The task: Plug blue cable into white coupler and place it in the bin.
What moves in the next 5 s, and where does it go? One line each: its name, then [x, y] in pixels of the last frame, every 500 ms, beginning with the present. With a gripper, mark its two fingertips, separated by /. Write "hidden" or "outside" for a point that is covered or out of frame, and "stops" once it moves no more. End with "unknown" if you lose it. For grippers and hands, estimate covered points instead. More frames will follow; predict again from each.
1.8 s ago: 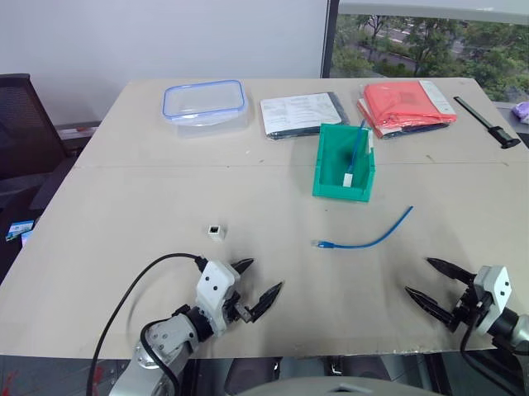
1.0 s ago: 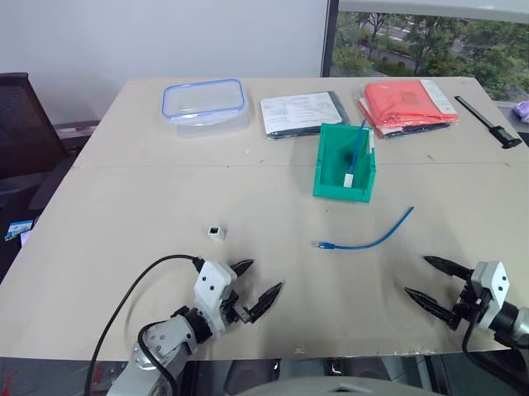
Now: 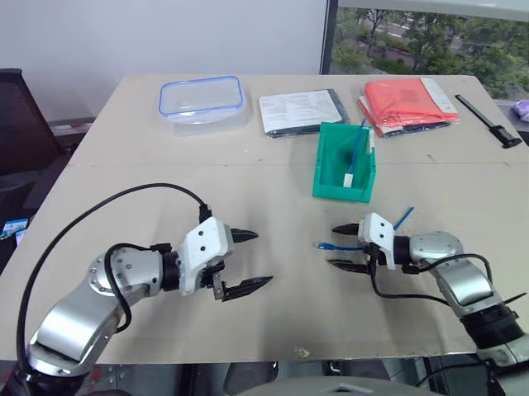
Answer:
blue network cable: [369, 243] [367, 243] [362, 237] [358, 232] [355, 232] [356, 229] [378, 209] [394, 197] [409, 185] [410, 169] [404, 163]
left gripper: [259, 236]/[274, 277] [255, 234]/[269, 275] [261, 230]/[273, 270] [279, 223]/[287, 261] [305, 224]/[307, 247] [314, 235]/[314, 239] [340, 223]/[340, 227] [357, 217]/[357, 221] [320, 192]/[332, 208] [232, 207]/[261, 220] [206, 223]/[233, 229]
right gripper: [331, 230]/[326, 261] [322, 244]/[321, 252] [319, 229]/[317, 250] [336, 220]/[327, 251] [368, 224]/[351, 257] [375, 228]/[358, 258] [363, 211]/[353, 230] [360, 204]/[354, 213] [373, 191]/[369, 196] [375, 174]/[371, 179] [367, 170]/[363, 175]

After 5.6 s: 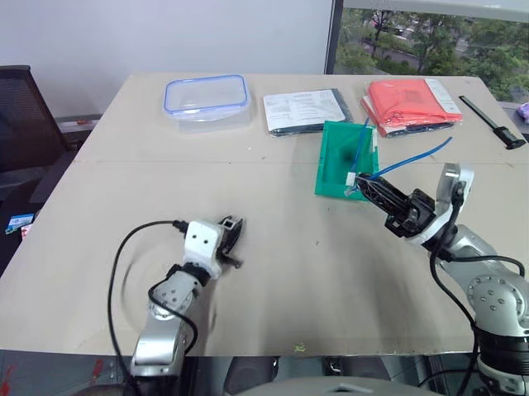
blue network cable: [398, 165] [376, 168] [355, 174] [349, 177] [341, 181] [342, 185] [343, 186] [344, 186] [345, 172] [343, 150] [342, 128]
white coupler: [230, 225] [281, 224] [318, 233] [319, 236] [320, 238] [321, 241] [319, 243] [318, 245] [321, 228] [324, 198] [326, 169]
left gripper: [231, 216]/[243, 219] [289, 219]/[295, 227] [332, 233]/[333, 244] [332, 237]/[333, 248] [333, 239]/[334, 250] [334, 242]/[336, 252] [332, 233]/[334, 255] [330, 224]/[333, 258] [310, 209]/[318, 240] [287, 187]/[306, 212] [264, 164]/[293, 183]
right gripper: [359, 174]/[355, 179] [337, 192]/[334, 199] [318, 213]/[316, 221] [317, 224]/[316, 233] [315, 225]/[315, 234] [317, 227]/[316, 237] [316, 229]/[315, 238] [315, 231]/[314, 240] [336, 209]/[329, 219] [369, 173]/[352, 185] [402, 138]/[375, 152]

